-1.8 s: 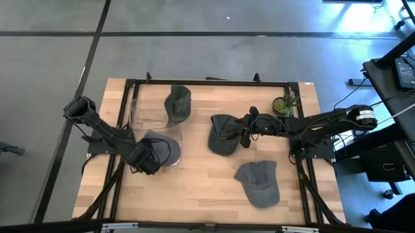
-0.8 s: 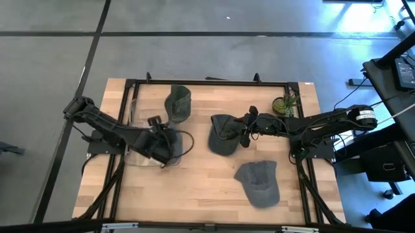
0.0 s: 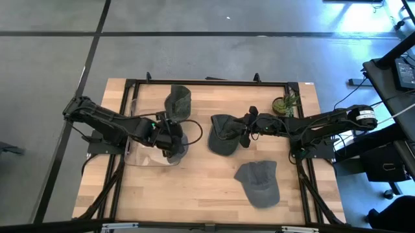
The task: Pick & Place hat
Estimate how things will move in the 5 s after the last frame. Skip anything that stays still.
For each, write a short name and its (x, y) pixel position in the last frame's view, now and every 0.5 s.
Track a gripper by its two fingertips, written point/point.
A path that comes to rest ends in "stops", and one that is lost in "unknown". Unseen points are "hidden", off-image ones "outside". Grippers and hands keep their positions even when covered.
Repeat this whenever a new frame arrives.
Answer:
gray baseball cap: (174, 143) (177, 142) (174, 143) (153, 150) stops
dark green baseball cap: (178, 105) (178, 105) (178, 105) (178, 105) (178, 105) (178, 105) (178, 105) (175, 107) (164, 111) (160, 114) (160, 114)
robot's left gripper: (176, 128)/(177, 135) (182, 124)/(183, 132) (188, 119)/(190, 127) (148, 142)/(151, 149) (141, 145)/(144, 152) (174, 125)/(176, 133) (204, 96)/(205, 103) (193, 91)/(193, 98) (165, 93)/(166, 100) (166, 95)/(167, 102) (175, 97)/(176, 104)

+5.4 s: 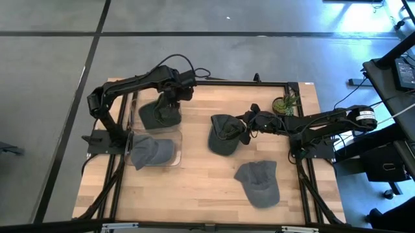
dark green baseball cap: (160, 114) (160, 114) (160, 114) (161, 113) (164, 112) (169, 111) (167, 113) (165, 115) (163, 117) stops
robot's left gripper: (177, 98)/(176, 106) (179, 103)/(175, 109) (177, 103)/(173, 108) (175, 104)/(173, 108) (171, 107)/(171, 107) (179, 101)/(179, 102) (170, 104)/(170, 104) (156, 101)/(156, 101) (146, 100)/(145, 104) (140, 94)/(140, 100) (173, 114)/(173, 120)

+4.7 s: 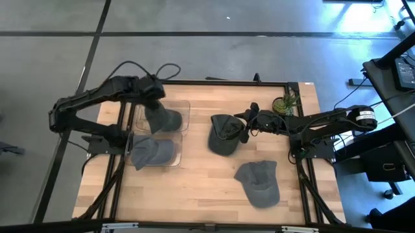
gray baseball cap: (259, 183) (259, 183) (259, 183) (259, 183) (259, 183) (259, 183) (259, 183) (257, 178) (256, 177) (254, 175) (248, 173)
robot's left gripper: (157, 98)/(159, 104) (170, 119)/(171, 124) (156, 120)/(157, 125) (171, 114)/(172, 119) (199, 113)/(200, 118) (201, 119)/(202, 125) stops
robot's right gripper: (231, 123)/(234, 115) (231, 123)/(234, 116) (231, 123)/(234, 116) (231, 126)/(233, 119) (241, 145)/(243, 137) (254, 168)/(255, 160) (256, 172)/(257, 164) (260, 165)/(262, 157) (259, 166)/(261, 158) (255, 161)/(255, 158) (244, 157)/(244, 157)

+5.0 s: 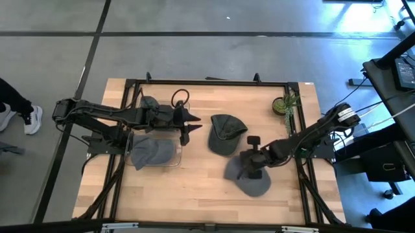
gray baseball cap: (248, 173) (230, 159) (218, 144) (215, 138) (212, 131) (209, 130) (207, 132) (202, 134) (183, 127) (167, 138) (165, 143)
robot's left gripper: (201, 120)/(202, 126) (203, 125)/(204, 129) (204, 123)/(204, 132) (203, 120)/(205, 129) (205, 118)/(206, 128) (207, 119)/(208, 127) (208, 123)/(208, 124) (205, 120)/(205, 120) (185, 118)/(185, 118) (170, 127)/(170, 128) (164, 132)/(164, 132)
robot's right gripper: (244, 157)/(244, 157) (228, 140)/(228, 140) (219, 131)/(219, 131) (216, 127)/(216, 126) (211, 121)/(212, 121) (209, 120)/(209, 120) (209, 120)/(209, 120) (213, 122)/(215, 116) (235, 118)/(238, 110) (235, 121)/(238, 113) (233, 128)/(235, 120)

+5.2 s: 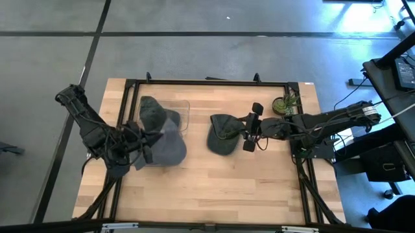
robot's left gripper: (163, 134)/(163, 134) (160, 131)/(160, 131) (167, 137)/(167, 137) (163, 143)/(164, 144) (146, 138)/(151, 141) (154, 122)/(158, 129) (181, 131)/(177, 144) (183, 139)/(176, 150) (172, 134)/(167, 145) (169, 142)/(169, 142) (170, 133)/(170, 133)

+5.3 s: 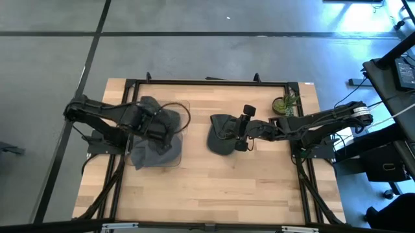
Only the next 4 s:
gray baseball cap: (162, 144) (160, 145) (158, 145) (154, 147) stops
robot's left gripper: (162, 134)/(162, 134) (150, 141)/(150, 141) (147, 143)/(147, 143) (139, 141)/(139, 141) (142, 140)/(143, 141) (150, 125)/(154, 131) (183, 118)/(186, 125) (194, 117)/(196, 124) (193, 121)/(194, 128)
robot's right gripper: (228, 128)/(230, 120) (228, 128)/(230, 120) (228, 128)/(230, 121) (228, 128)/(230, 121) (228, 128)/(230, 121) (229, 129)/(231, 122) (242, 135)/(247, 130) (238, 143)/(244, 140) (231, 147)/(237, 145)

